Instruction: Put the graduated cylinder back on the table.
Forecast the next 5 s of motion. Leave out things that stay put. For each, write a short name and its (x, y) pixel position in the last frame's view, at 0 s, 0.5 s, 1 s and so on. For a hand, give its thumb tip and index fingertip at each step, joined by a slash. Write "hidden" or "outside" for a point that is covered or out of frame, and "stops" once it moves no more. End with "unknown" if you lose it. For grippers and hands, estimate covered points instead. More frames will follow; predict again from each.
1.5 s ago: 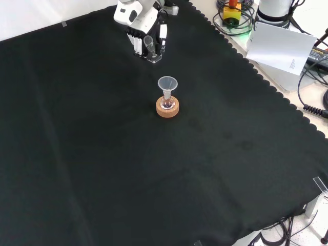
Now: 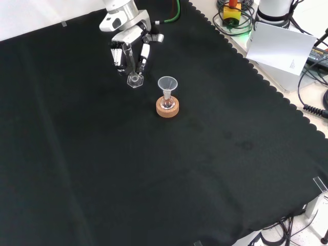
clear glass graduated cylinder: (131, 66) (128, 69) (126, 72) (125, 72) (125, 74) (125, 76) (125, 76) (125, 76) (125, 76) (124, 76) (122, 77)
white and black robot hand: (138, 71)/(125, 70) (134, 76)/(122, 75) (131, 80)/(120, 79) (130, 81)/(120, 79) (131, 83)/(119, 81) (131, 84)/(120, 82) (131, 85)/(119, 83) (132, 86)/(119, 84) (132, 86)/(117, 84) (130, 85)/(115, 84) (129, 84)/(110, 83)

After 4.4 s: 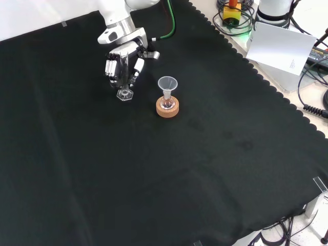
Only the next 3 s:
white and black robot hand: (131, 85)/(115, 84) (129, 85)/(112, 84) (128, 79)/(105, 78) (129, 71)/(96, 66) (129, 54)/(91, 47) (138, 24)/(102, 18) (145, 5)/(110, 0)

